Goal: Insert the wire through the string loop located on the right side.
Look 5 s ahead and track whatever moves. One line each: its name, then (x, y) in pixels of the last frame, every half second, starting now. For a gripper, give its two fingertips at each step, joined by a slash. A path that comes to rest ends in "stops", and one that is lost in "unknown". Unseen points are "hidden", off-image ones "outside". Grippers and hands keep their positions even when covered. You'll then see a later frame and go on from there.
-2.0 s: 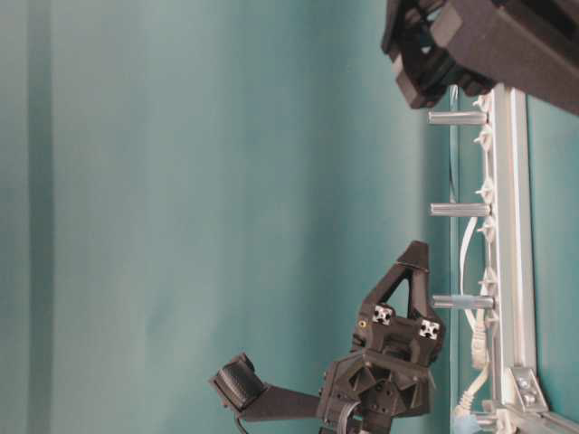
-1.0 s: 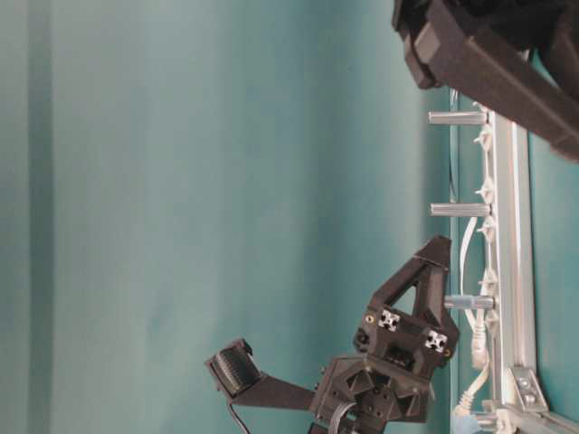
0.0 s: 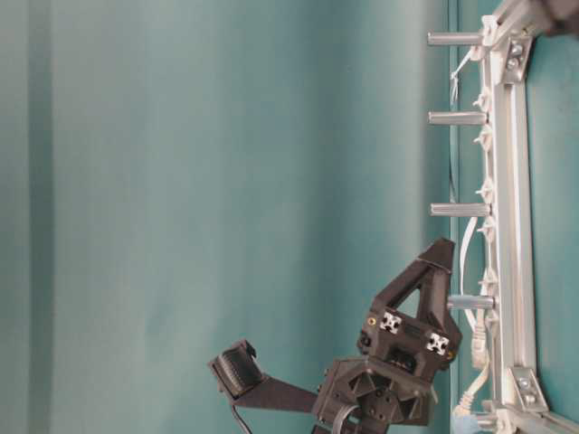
left gripper: (449, 241)/(446, 241) (449, 241)/(446, 241) (457, 246)/(454, 246) (466, 251)/(463, 251) (470, 254)/(466, 254) (473, 257)/(469, 257) (474, 258)/(471, 258) (476, 259)/(473, 259) (479, 261)/(475, 261) (482, 263)/(478, 263) (491, 268)/(487, 268)

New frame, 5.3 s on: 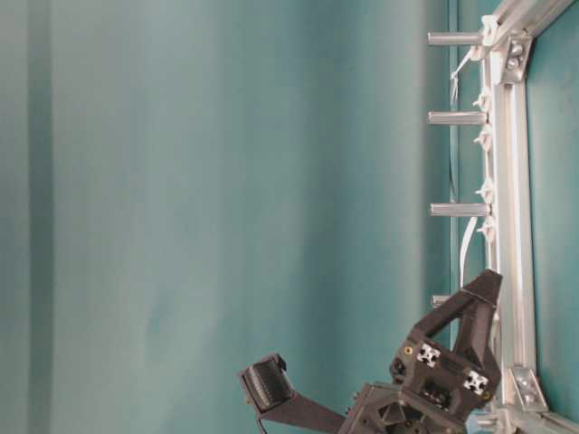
left gripper: (497, 272)/(492, 272) (494, 272)/(490, 272) (494, 272)/(490, 272) (494, 272)/(490, 272) (494, 272)/(490, 272) (493, 271)/(489, 271) (491, 269)/(487, 269) (489, 267)/(485, 267) (481, 252)/(477, 252) (478, 229)/(475, 229) (483, 208)/(479, 208)

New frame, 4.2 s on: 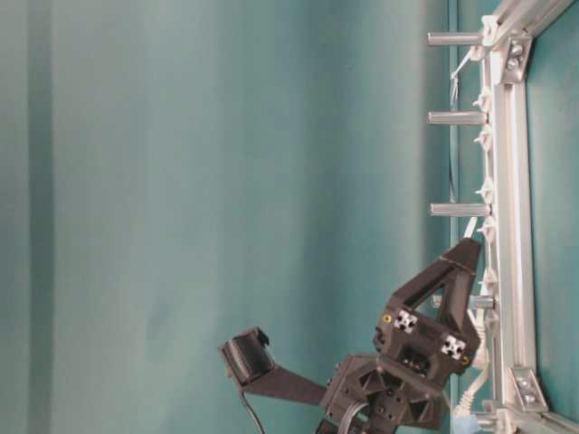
left gripper: (476, 241)/(472, 241) (480, 220)/(476, 220) (485, 199)/(481, 199) (543, 129)/(540, 132) (577, 76)/(577, 84) (577, 41)/(577, 72) (577, 7)/(577, 54) outside outside outside outside

